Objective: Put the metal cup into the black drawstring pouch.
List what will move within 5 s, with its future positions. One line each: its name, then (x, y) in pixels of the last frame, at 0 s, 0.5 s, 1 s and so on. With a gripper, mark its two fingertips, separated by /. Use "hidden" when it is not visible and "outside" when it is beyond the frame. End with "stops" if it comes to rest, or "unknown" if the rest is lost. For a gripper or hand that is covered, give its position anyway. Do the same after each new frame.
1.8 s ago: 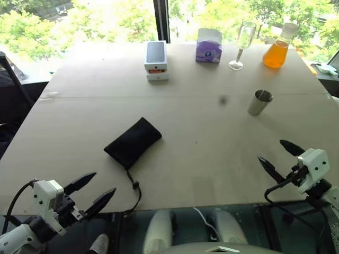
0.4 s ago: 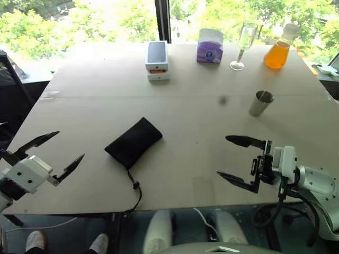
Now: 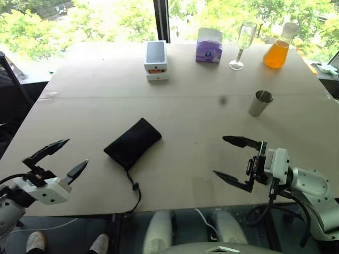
black drawstring pouch: (133, 143) (133, 143) (133, 143) (136, 141) (140, 139) (153, 135) (174, 121) (155, 117) (146, 113) (146, 110) (152, 111)
left gripper: (69, 139)/(88, 160) (99, 142)/(110, 160) (103, 144)/(111, 160) (111, 138)/(118, 154) (120, 131)/(126, 149) (142, 133)/(144, 140) (164, 120)/(165, 123) (154, 117)/(154, 120) (149, 114)/(149, 117) (148, 112)/(148, 114) (153, 112)/(154, 114)
right gripper: (222, 138)/(212, 170) (221, 139)/(211, 171) (221, 135)/(211, 168) (222, 135)/(211, 168) (223, 134)/(211, 167) (225, 133)/(213, 164) (229, 128)/(215, 156) (238, 115)/(221, 139) (240, 112)/(222, 135) (238, 116)/(220, 138) (238, 115)/(223, 139)

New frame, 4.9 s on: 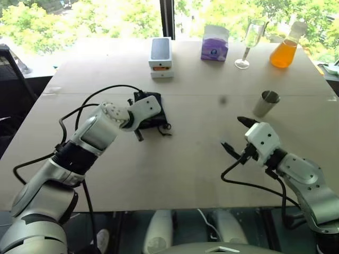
black drawstring pouch: (150, 111) (162, 112) (173, 114) (178, 116) (178, 117) (178, 117) (177, 116) (174, 116) (171, 115) (170, 115) (173, 111)
metal cup: (266, 103) (264, 103) (262, 102) (261, 103) (262, 104) (263, 101) (255, 101) (224, 110) (194, 119) (189, 119) hidden
left gripper: (150, 111)/(151, 114) (165, 113)/(165, 116) (179, 115)/(179, 118) (184, 117)/(184, 120) (185, 119)/(185, 121) (185, 119)/(185, 121) (184, 119)/(184, 122) (183, 119)/(183, 121) (182, 119)/(182, 121) (184, 117)/(184, 120) (188, 114)/(188, 116)
right gripper: (237, 117)/(220, 142) (245, 106)/(234, 125) (254, 95)/(248, 108) (257, 95)/(254, 104) (257, 102)/(253, 111) (258, 97)/(254, 105) (255, 97)/(249, 107) (222, 106)/(218, 113) (190, 114)/(186, 120) (184, 116)/(181, 121) (179, 116)/(176, 121)

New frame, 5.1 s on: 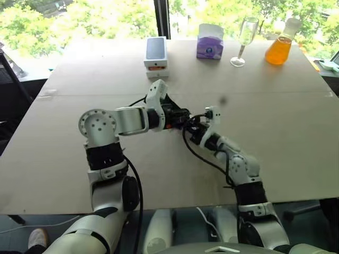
black drawstring pouch: (173, 110) (178, 98) (179, 96) (183, 97) (181, 100) (175, 108) (171, 118) (169, 130) (168, 128) (168, 121) (166, 117)
left gripper: (189, 113)/(189, 115) (196, 101)/(196, 104) (198, 95)/(198, 97) (201, 95)/(201, 98) (200, 96)/(200, 99) (194, 104)/(194, 107) (190, 113)/(190, 115) (186, 122)/(186, 124) (184, 118)/(184, 121) (176, 111)/(176, 114) (168, 106)/(169, 109)
right gripper: (179, 116)/(175, 121) (180, 103)/(176, 108) (177, 100)/(173, 105) (181, 99)/(177, 104) (180, 102)/(176, 107) (173, 112)/(169, 118) (173, 121)/(170, 128) (179, 128)/(175, 139) (175, 127)/(172, 135) (187, 121)/(183, 129) (202, 111)/(191, 131)

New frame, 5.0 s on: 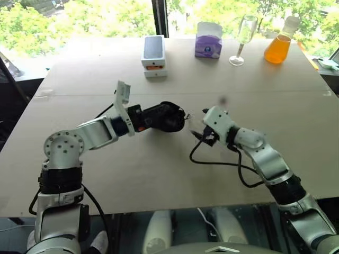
black drawstring pouch: (166, 117) (164, 120) (170, 121) (175, 115) (169, 112) (157, 119) (153, 127) (156, 130) (158, 131) (161, 132) (162, 132)
metal cup: hidden (166, 122) (173, 123) (176, 116) hidden hidden hidden hidden hidden hidden hidden
left gripper: (168, 106)/(169, 109) (161, 109)/(162, 112) (170, 110)/(171, 113) (177, 103)/(179, 105) (172, 96)/(173, 99) (169, 98)/(169, 100) (162, 112)/(163, 115) (159, 118)/(160, 124) (159, 115)/(161, 126) (159, 113)/(163, 128) (179, 119)/(173, 138)
right gripper: (202, 111)/(191, 131) (185, 104)/(177, 112) (213, 76)/(211, 81) (219, 87)/(216, 95) (204, 102)/(191, 114) (188, 103)/(171, 116) (184, 111)/(168, 126) (192, 121)/(178, 138) (204, 126)/(191, 144) (215, 130)/(204, 150) (225, 132)/(214, 155)

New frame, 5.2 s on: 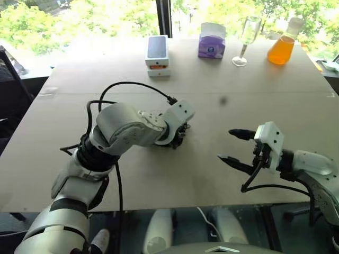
black drawstring pouch: (162, 132) (160, 122) (154, 116) (148, 111) (145, 108) (147, 108) (156, 112) (189, 122) (190, 122) (188, 123) (186, 125)
left gripper: (188, 126)/(177, 145) (175, 113)/(174, 120) (163, 104)/(163, 110) (151, 96)/(151, 100) (144, 89)/(144, 92) (145, 92)/(145, 95) (154, 96)/(156, 100) (193, 95)/(201, 104) (204, 91)/(209, 100) (209, 101)/(210, 105) (209, 117)/(209, 120)
right gripper: (228, 131)/(218, 156) (226, 121)/(212, 142) (214, 117)/(199, 137) (201, 112)/(186, 132) (185, 111)/(170, 127) (174, 108)/(167, 115) (193, 95)/(193, 99) (206, 77)/(205, 88) (204, 80)/(204, 86) (219, 79)/(218, 83) (244, 76)/(243, 79)

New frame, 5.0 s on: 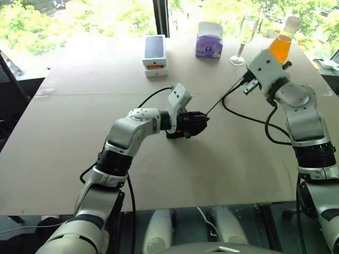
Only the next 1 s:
left gripper: (209, 117)/(209, 120) (211, 122)/(211, 124) (167, 91)/(184, 104)
right gripper: (244, 76)/(243, 79) (246, 102)/(245, 105) (259, 128)/(242, 144)

